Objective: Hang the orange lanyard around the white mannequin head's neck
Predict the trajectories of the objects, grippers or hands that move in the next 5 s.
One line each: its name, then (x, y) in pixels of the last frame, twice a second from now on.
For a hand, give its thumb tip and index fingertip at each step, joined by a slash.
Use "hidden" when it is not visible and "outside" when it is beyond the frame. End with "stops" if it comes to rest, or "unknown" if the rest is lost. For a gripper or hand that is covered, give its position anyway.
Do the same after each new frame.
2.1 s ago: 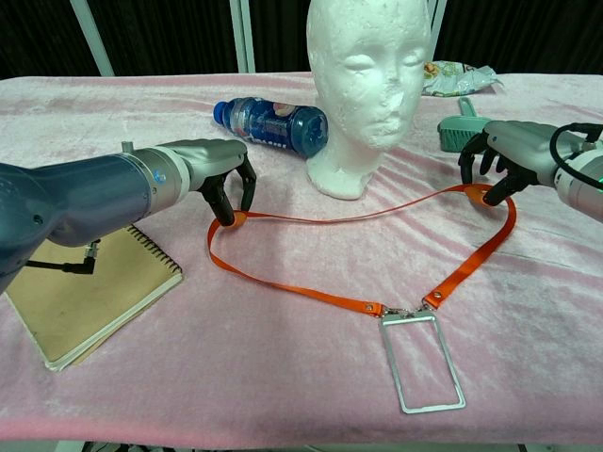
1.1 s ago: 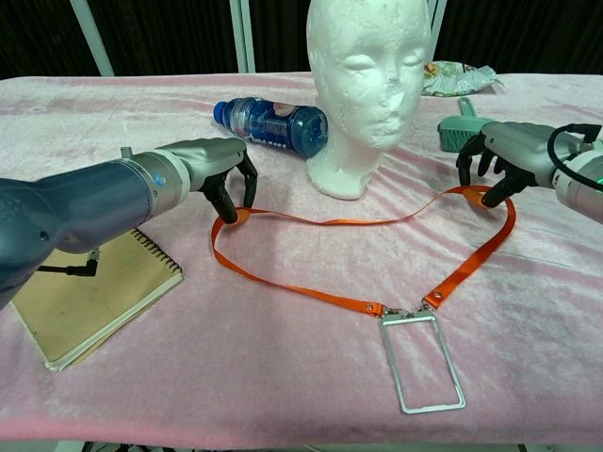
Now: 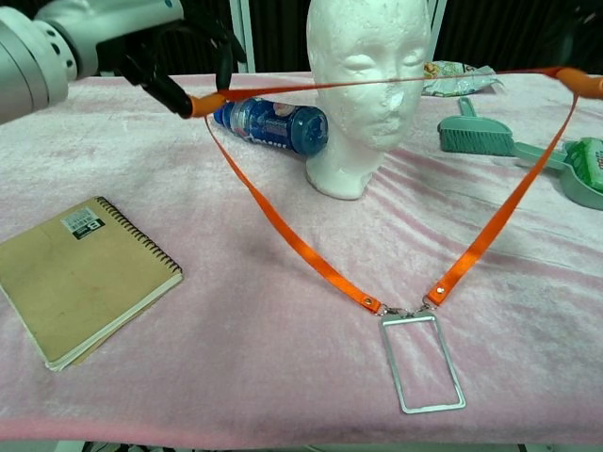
orange lanyard with badge holder: (398, 222) (387, 144) (371, 110) (366, 96) (358, 96) (347, 102) (339, 105) (338, 118) (341, 148) (339, 162) (339, 162)
left robot hand: (221, 99)/(223, 90) outside outside outside outside (231, 3)/(227, 0) (231, 31)/(228, 24) (230, 54)/(227, 43) (234, 77)/(228, 44) (238, 69)/(229, 14) (225, 42)/(215, 0)
right robot hand: (561, 73)/(559, 66) outside outside outside outside outside outside (429, 15)/(430, 8) (435, 46)/(437, 32) (447, 32)/(450, 0) outside

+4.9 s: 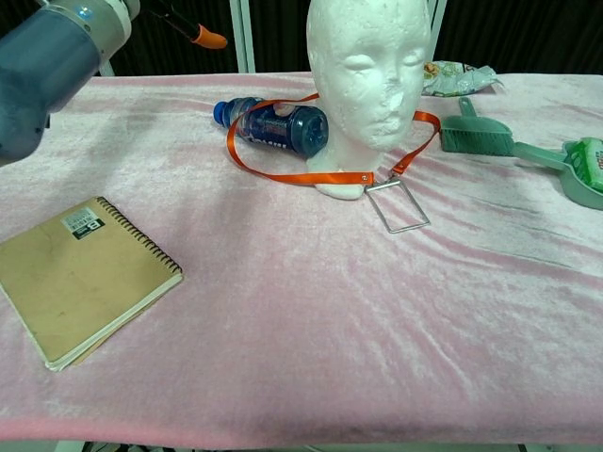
orange lanyard with badge holder: (339, 162) (339, 162) (339, 162) (339, 162) (339, 162) (339, 162) (339, 162) (338, 163) (340, 168) (342, 174) (346, 183)
right robot hand: outside outside (601, 215)/(563, 176) (523, 213)/(489, 186) (457, 223)/(428, 203) (431, 238)/(405, 220) (417, 248)/(392, 231) (411, 250)/(386, 232) (416, 259)/(388, 242) (423, 277)/(391, 260) (433, 295)/(397, 278)

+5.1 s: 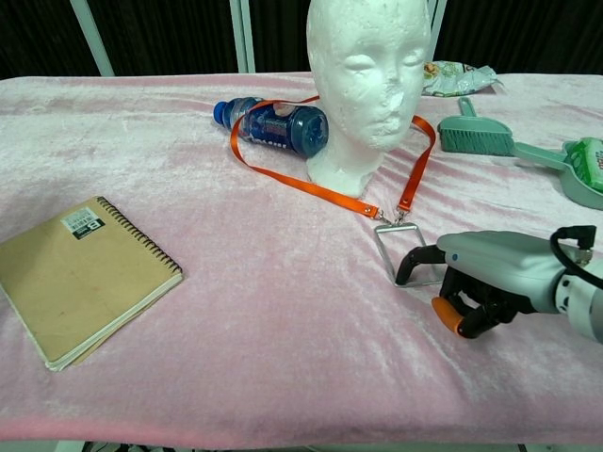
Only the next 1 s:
right robot hand: (435, 299)/(399, 283) (443, 321)/(403, 301) (451, 272)/(409, 220)

